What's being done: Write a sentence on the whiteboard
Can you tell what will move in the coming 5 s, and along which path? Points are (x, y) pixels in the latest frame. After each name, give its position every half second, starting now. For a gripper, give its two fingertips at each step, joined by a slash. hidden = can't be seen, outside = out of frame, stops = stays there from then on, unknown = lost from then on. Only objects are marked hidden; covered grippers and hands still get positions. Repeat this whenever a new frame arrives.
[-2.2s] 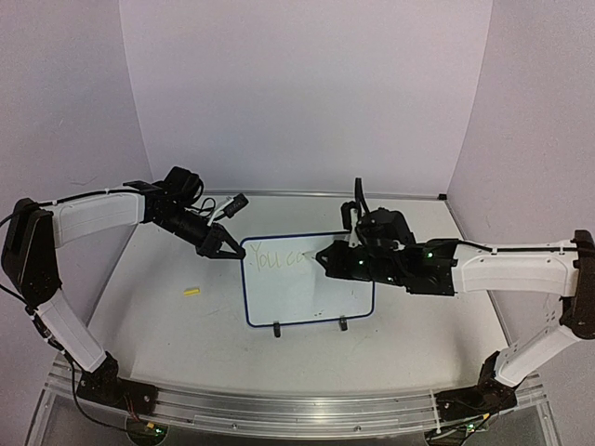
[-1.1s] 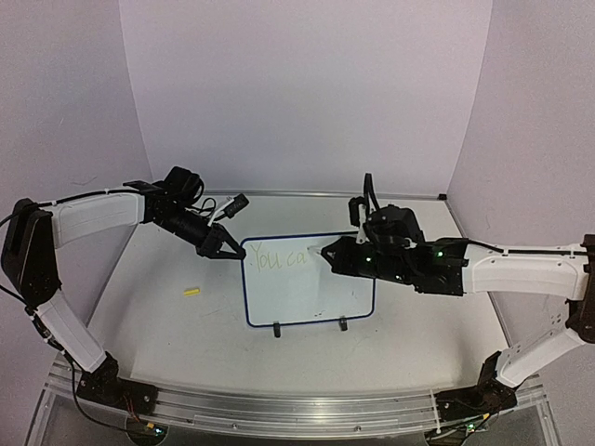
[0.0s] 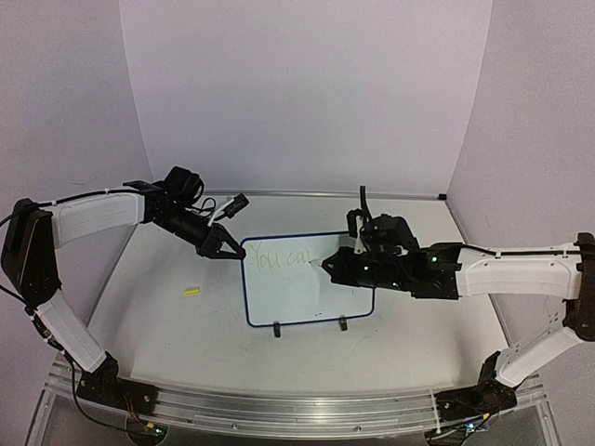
white marker pen: (324, 265) (324, 260) (326, 252) (331, 252) (332, 261) (335, 260) (348, 252) (358, 256) (321, 281) (274, 298) (272, 292)
right gripper: (323, 262)/(322, 267) (322, 257)/(322, 262) (324, 249)/(324, 253) (329, 250)/(328, 254) (330, 258)/(329, 263) (333, 258)/(333, 262) (345, 249)/(345, 253) (356, 253)/(356, 258) (319, 278)/(319, 284) (271, 296)/(272, 300) (269, 289)/(269, 294)

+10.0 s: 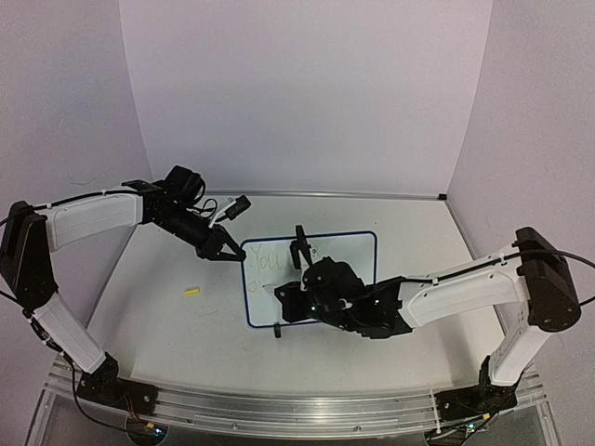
white marker pen: (277, 292) (281, 286) (283, 284) (281, 289) (284, 291) (286, 289) (283, 288) (281, 292) (285, 294) (288, 290) (288, 284)
right gripper: (274, 289)/(275, 295) (278, 283)/(278, 288) (281, 282)/(281, 287) (279, 286)/(279, 291) (282, 288)/(282, 293) (283, 286)/(283, 291) (280, 285)/(280, 290) (279, 289)/(279, 294) (283, 291)/(283, 296) (285, 288)/(285, 293) (285, 282)/(285, 287)

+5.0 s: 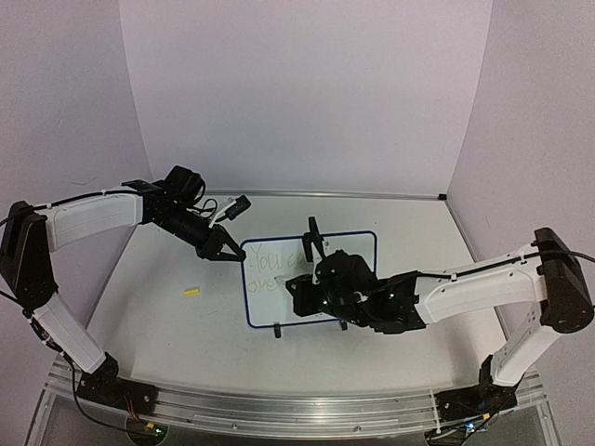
white marker pen: (288, 284) (288, 284) (290, 286) (293, 290) (293, 292) (292, 288) (294, 285) (296, 282) (298, 280) (308, 282) (310, 283)
right gripper: (285, 282)/(285, 287) (286, 282)/(286, 287) (288, 283)/(288, 288) (290, 287)/(290, 293) (291, 289)/(291, 294) (290, 286)/(290, 291) (292, 282)/(292, 288) (294, 279)/(293, 285) (296, 277)/(295, 283) (305, 279)/(305, 283) (307, 280)/(307, 285)

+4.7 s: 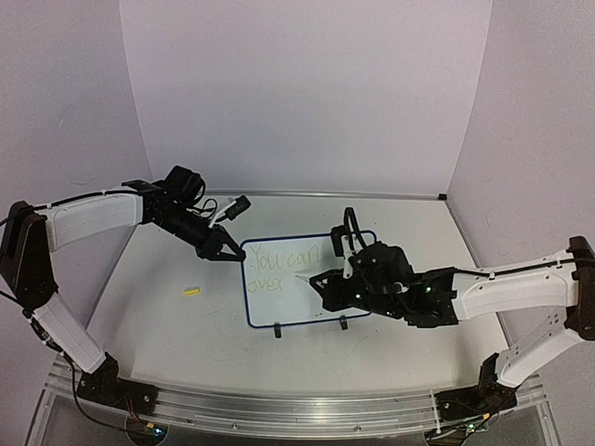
white marker pen: (312, 281) (309, 284) (305, 285) (300, 287) (304, 290) (312, 284) stops
right gripper: (310, 278)/(310, 283) (306, 281)/(306, 286) (302, 282)/(302, 288) (298, 284)/(298, 289) (301, 287)/(301, 292) (309, 282)/(309, 287) stops

